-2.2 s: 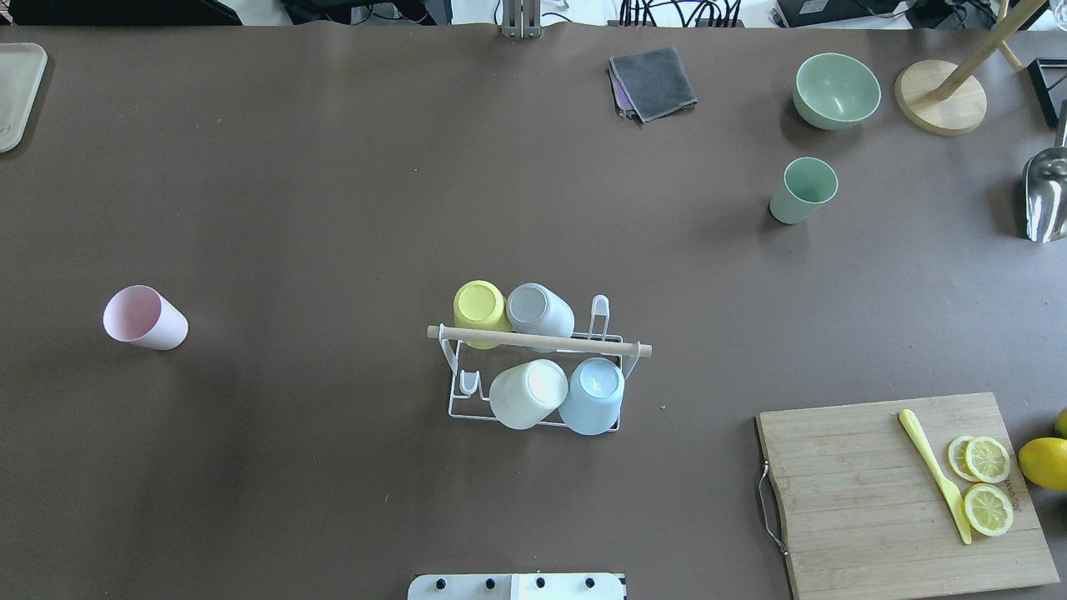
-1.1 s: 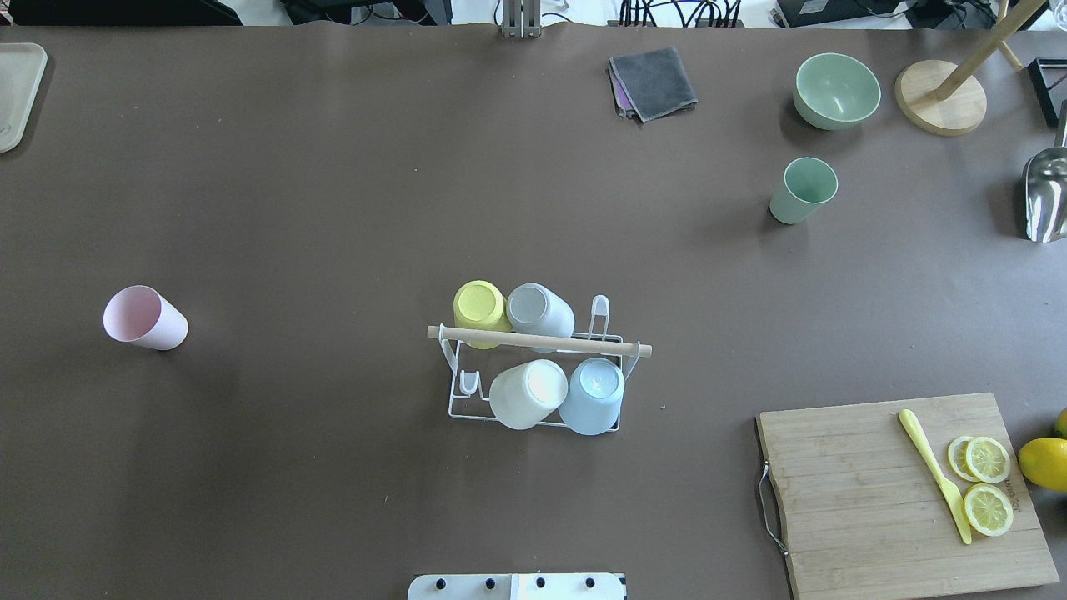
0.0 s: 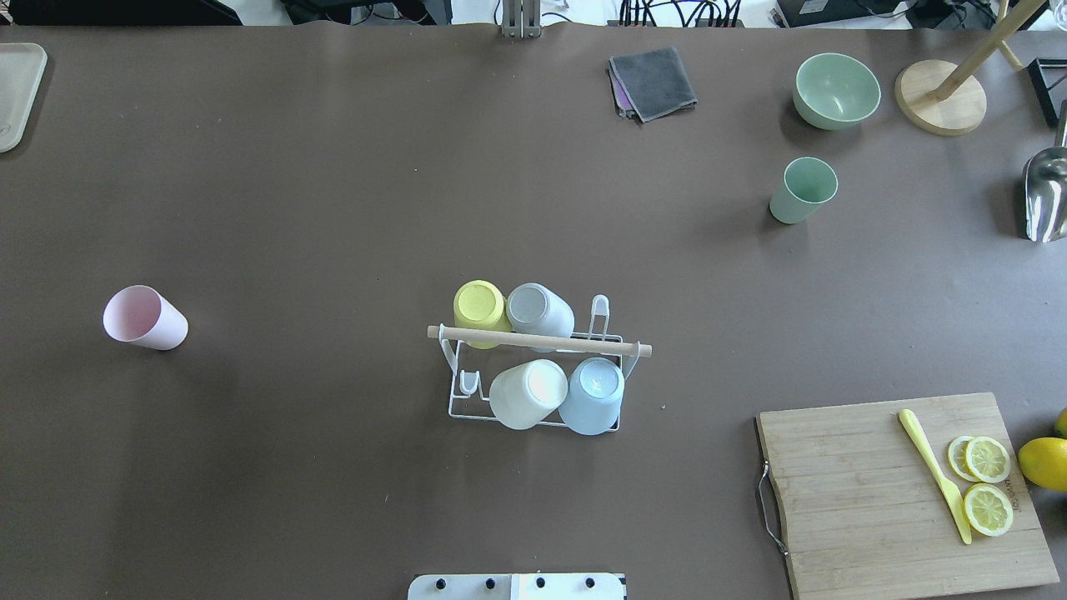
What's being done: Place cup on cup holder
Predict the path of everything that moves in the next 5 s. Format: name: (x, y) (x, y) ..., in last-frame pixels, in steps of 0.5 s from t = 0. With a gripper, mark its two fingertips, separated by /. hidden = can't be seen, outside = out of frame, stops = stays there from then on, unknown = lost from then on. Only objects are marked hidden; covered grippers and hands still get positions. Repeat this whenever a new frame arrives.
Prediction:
robot's left gripper: outside outside outside outside outside (124, 205)/(93, 268) (169, 266)/(133, 324) (169, 281)/(137, 339) stops
robot's right gripper: outside outside outside outside outside (1065, 205)/outside (973, 196)/(1030, 168) (896, 192)/(948, 160) (827, 177)/(876, 149) (781, 174)/(831, 145) (790, 196)/(835, 161)

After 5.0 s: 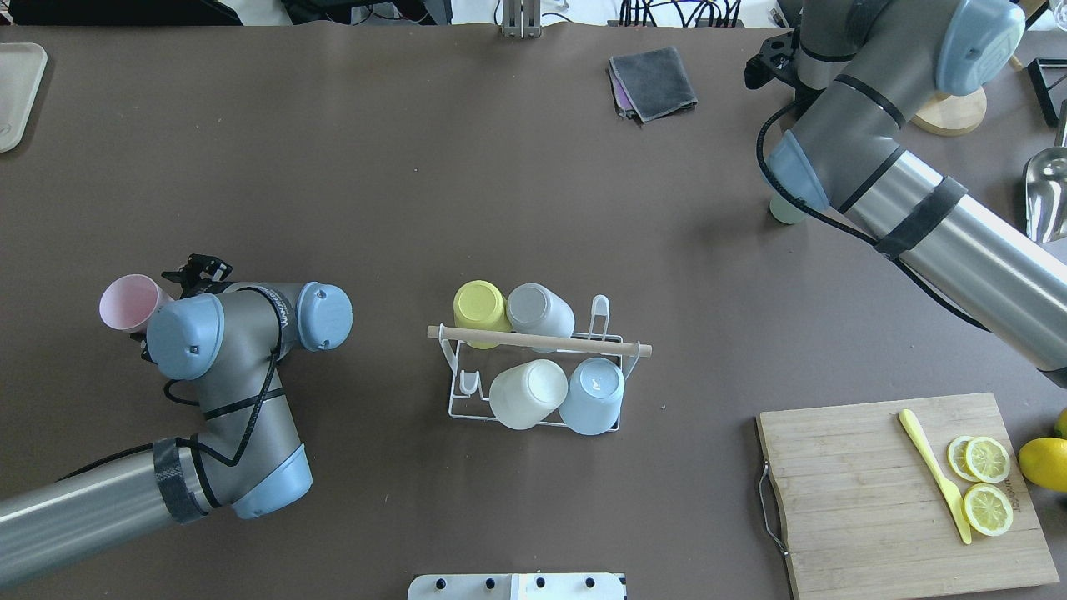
pink cup: (140, 308) (140, 308) (138, 308) (130, 307) (123, 307) (110, 308) (87, 310) (85, 305) hidden (121, 287) (120, 290)
robot's left gripper: (166, 279)/(137, 335) (156, 282)/(127, 337) (149, 284)/(120, 339) (136, 284)/(108, 338) (125, 287)/(97, 341) (123, 288)/(95, 341) (115, 284)/(90, 335) (102, 265)/(84, 307) (95, 227)/(70, 286) (85, 191)/(71, 256) (105, 217)/(98, 280)
robot's right gripper: (791, 196)/(836, 161) (773, 185)/(816, 148) (774, 182)/(810, 142) (775, 178)/(799, 131) (784, 186)/(794, 136) (782, 198)/(786, 149) (778, 198)/(776, 147) (780, 201)/(772, 151) (788, 210)/(777, 164) (800, 213)/(786, 169) (809, 213)/(795, 169)

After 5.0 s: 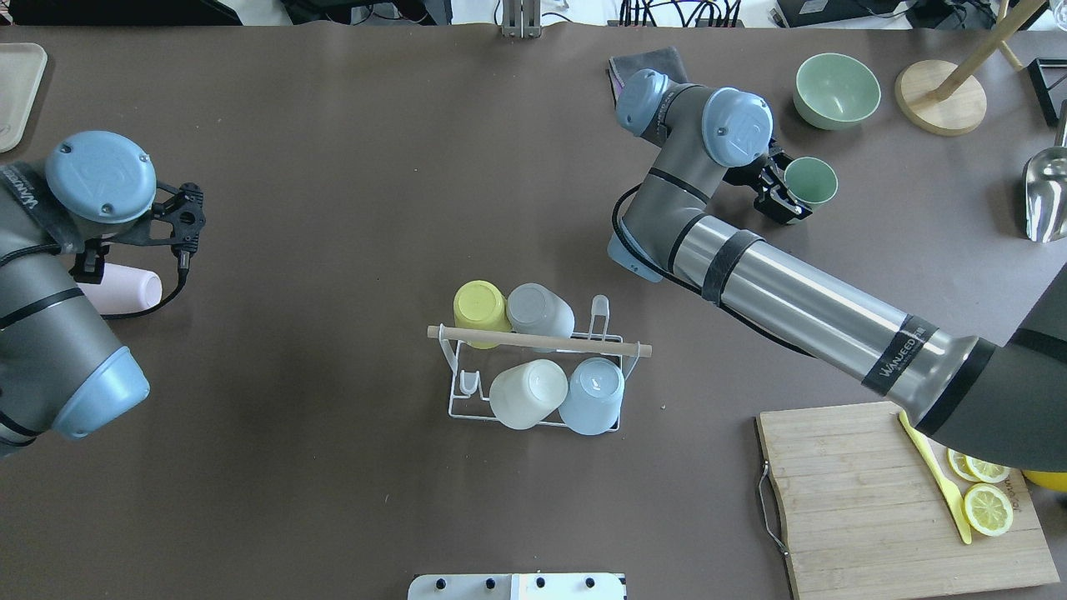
pink cup: (120, 290) (115, 295) (112, 294) (111, 291) (114, 284) (113, 272) (112, 227) (124, 181) (149, 154) (173, 128) (248, 189)
mint green cup: (804, 190) (804, 190) (804, 190) (804, 190) (804, 191) (804, 195) (807, 197) (816, 189) (835, 165) (854, 141) (808, 140)
robot's left gripper: (105, 215)/(97, 278) (111, 229)/(104, 290) (118, 243)/(110, 303) (118, 252)/(110, 311) (127, 255)/(119, 311) (128, 254)/(123, 298) (117, 203)/(116, 247) (110, 151)/(113, 200) (111, 120)/(120, 170) (165, 108)/(181, 159) (238, 119)/(255, 173)
robot's right gripper: (809, 213)/(794, 170) (813, 210)/(799, 166) (813, 210)/(801, 165) (811, 215)/(800, 169) (806, 223)/(795, 177) (806, 228)/(795, 182) (808, 227)/(797, 185) (808, 219)/(798, 184) (841, 191)/(833, 152) (841, 175)/(843, 134) (790, 178)/(801, 139)

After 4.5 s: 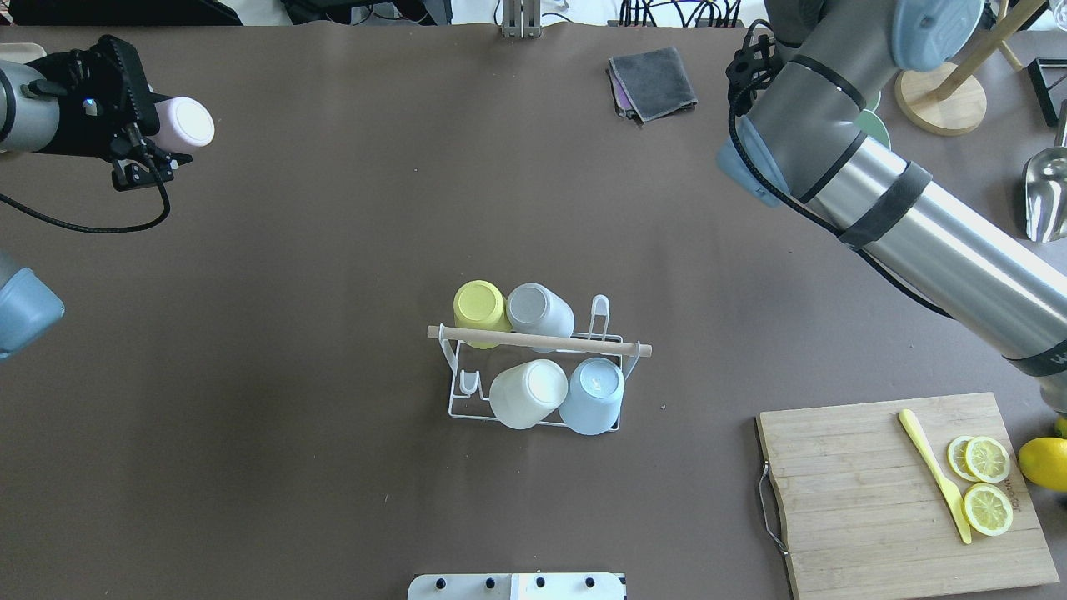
pink cup: (175, 125) (256, 195) (337, 266) (417, 336) (446, 355) (460, 378) (465, 388) stops
mint green cup: (855, 138) (803, 141) (751, 143) (699, 145) (689, 140) (684, 134) (648, 167) (632, 205) (633, 236) (628, 241) (619, 249)
robot's left gripper: (171, 107)/(187, 158) (246, 124)/(262, 177) (345, 242)/(348, 304) (427, 308)/(427, 370) (465, 325)/(465, 384) (473, 355)/(470, 414) (470, 347)/(466, 426) (457, 333)/(455, 415) (347, 298)/(357, 370) (203, 246)/(239, 296) (10, 223)/(64, 252)
robot's right gripper: (838, 174)/(841, 133) (784, 179)/(796, 139) (713, 168)/(729, 131) (690, 167)/(703, 127) (677, 162)/(691, 124) (673, 154)/(687, 117) (630, 191)/(645, 150) (614, 248)/(626, 201) (621, 270)/(631, 219) (613, 264)/(627, 212) (597, 277)/(612, 226)

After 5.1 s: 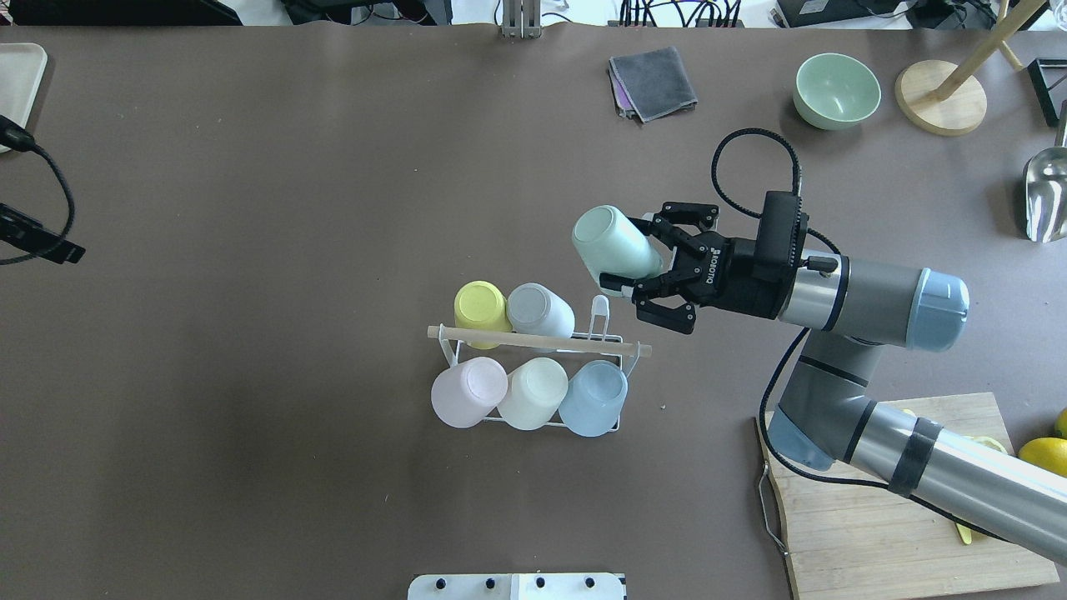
mint green cup: (617, 250) (609, 263) (601, 275) (596, 285) (601, 291) (602, 313) stops
robot's left gripper: outside/(34, 245) outside outside outside outside stops
robot's right gripper: (593, 282)/(608, 231) (584, 295)/(599, 244) (581, 306)/(594, 256) (579, 312)/(593, 262) (585, 314)/(599, 264) (594, 325)/(611, 259) (625, 314)/(637, 248) (747, 289)/(750, 228) (896, 282)/(910, 238) (1001, 274)/(1037, 253) outside

